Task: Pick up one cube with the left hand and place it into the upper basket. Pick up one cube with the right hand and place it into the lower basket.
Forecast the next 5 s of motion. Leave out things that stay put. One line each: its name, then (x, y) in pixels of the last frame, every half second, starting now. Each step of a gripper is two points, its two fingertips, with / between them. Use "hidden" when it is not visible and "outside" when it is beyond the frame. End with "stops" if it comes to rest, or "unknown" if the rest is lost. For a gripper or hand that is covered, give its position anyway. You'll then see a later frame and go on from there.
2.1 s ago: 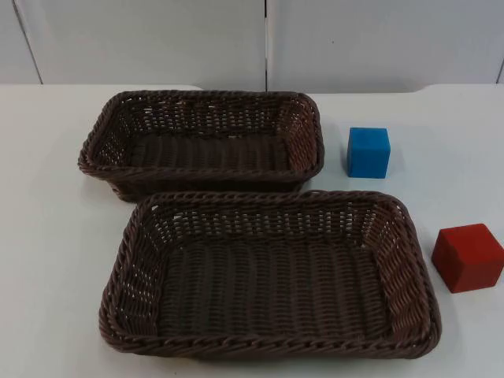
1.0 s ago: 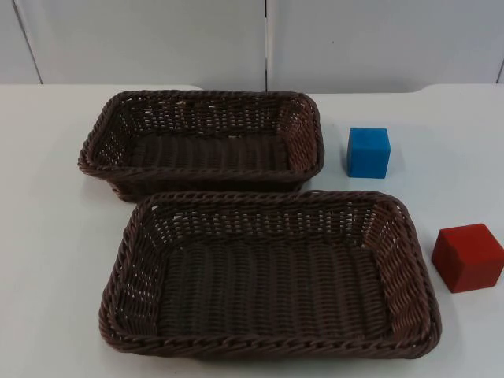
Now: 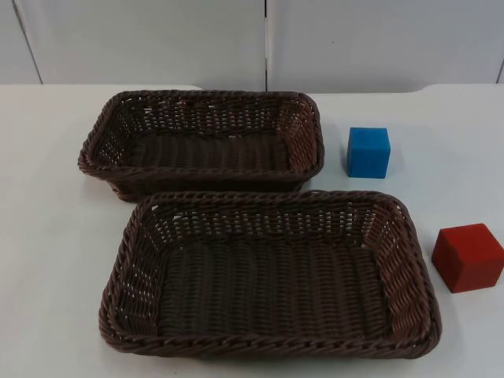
left gripper: outside outside outside outside outside outside (409, 150)/(388, 99) (404, 158)/(383, 106) (391, 159)/(374, 108) (393, 162)/(375, 110) (386, 172)/(370, 119)

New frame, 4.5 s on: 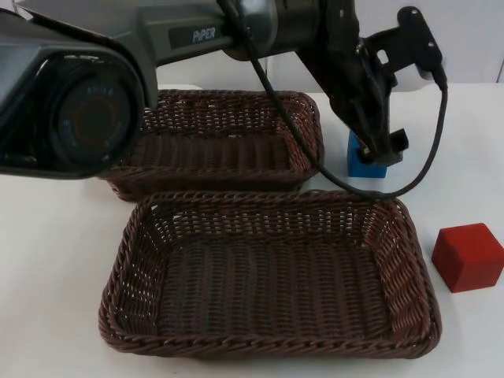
blue cube: (369, 153) (369, 153) (369, 153) (369, 153) (374, 155) (377, 141) (380, 123) (381, 66) (349, 50) (298, 46) (244, 42)
left gripper: (393, 162)/(375, 110) (386, 172)/(370, 119) (379, 182)/(365, 128) (375, 185)/(363, 132) (372, 184)/(365, 139) (375, 168)/(369, 124) (379, 147)/(372, 104) (385, 81)/(377, 48) (359, 53)/(343, 29) (307, 45)/(294, 23) (251, 38)/(244, 17)

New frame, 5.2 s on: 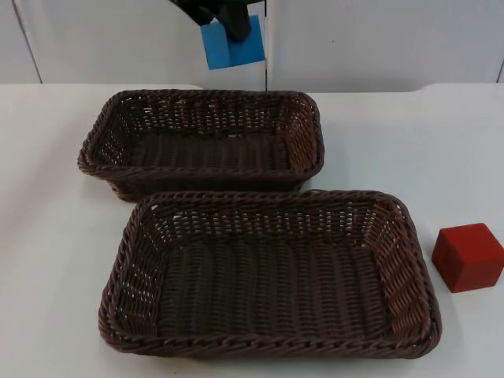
blue cube: (233, 42) (227, 25) (194, 44) (196, 78) (198, 112) (200, 133) (201, 140) stops
left gripper: (239, 38)/(234, 17) (235, 18)/(227, 1) (203, 40)/(203, 13) (204, 75)/(205, 48) (204, 110)/(208, 82) (205, 132)/(209, 103) (206, 140)/(212, 106) (207, 89)/(218, 56) outside outside outside

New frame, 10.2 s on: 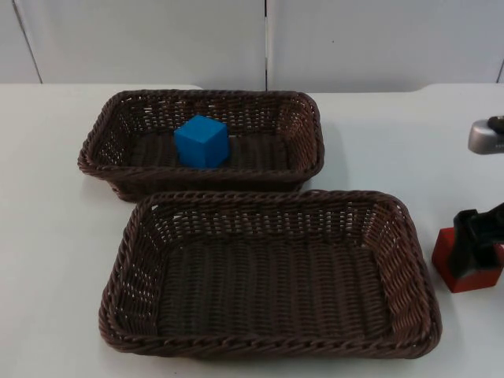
red cube: (469, 258) (473, 252) (488, 200) (501, 133) (502, 138) (488, 147) (394, 191) (290, 237) (245, 248) (245, 266) (245, 281)
right gripper: (456, 273)/(458, 220) (458, 272)/(456, 225) (468, 261)/(459, 221) outside outside outside (402, 223)/(400, 175) (292, 265)/(299, 216) (234, 264)/(250, 219) (229, 277)/(248, 231) (223, 255)/(247, 215)

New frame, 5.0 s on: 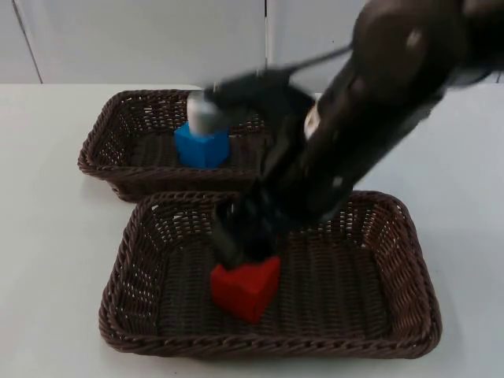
right gripper: (223, 255)/(247, 215) (230, 111)/(287, 102) (278, 37)/(326, 26) (350, 54)/(386, 51) outside outside outside outside outside outside outside

